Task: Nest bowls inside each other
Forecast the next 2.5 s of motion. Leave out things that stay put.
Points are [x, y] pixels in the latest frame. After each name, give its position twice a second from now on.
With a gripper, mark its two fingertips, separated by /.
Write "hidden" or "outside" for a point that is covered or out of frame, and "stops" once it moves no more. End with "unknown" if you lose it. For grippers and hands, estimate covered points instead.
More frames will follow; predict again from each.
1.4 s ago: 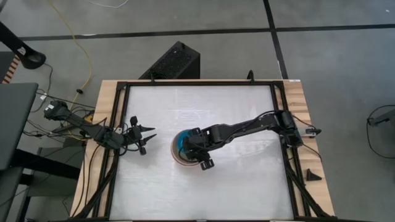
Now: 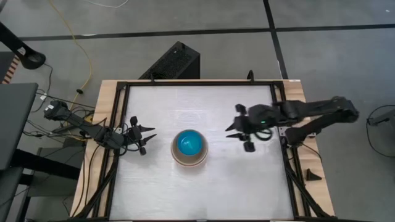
right gripper: [225, 136]/[225, 131] [233, 133]/[233, 128] [241, 129]/[241, 125] stops

